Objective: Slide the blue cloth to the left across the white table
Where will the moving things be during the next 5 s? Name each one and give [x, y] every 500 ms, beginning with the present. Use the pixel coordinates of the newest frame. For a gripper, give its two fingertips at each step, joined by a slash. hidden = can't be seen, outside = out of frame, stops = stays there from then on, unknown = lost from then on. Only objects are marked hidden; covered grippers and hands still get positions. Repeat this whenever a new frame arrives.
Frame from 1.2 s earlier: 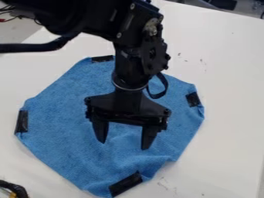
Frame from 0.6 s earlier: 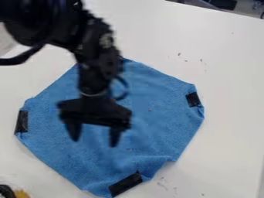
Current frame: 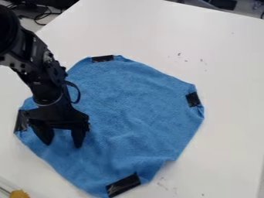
blue cloth with black tape: [109, 122] [104, 118] [103, 118] [98, 119] [80, 124] [73, 125] [73, 125] [73, 125] [73, 125] [77, 126] [84, 126]
black robot gripper: [48, 145]/[78, 148] [41, 135]/[67, 138] [37, 135]/[65, 138] [31, 137]/[60, 138] [11, 143]/[42, 143] [6, 147]/[40, 147] [12, 149]/[49, 151] [32, 155]/[69, 158] [62, 165]/[97, 169] [92, 171]/[127, 174] [123, 172]/[158, 175]

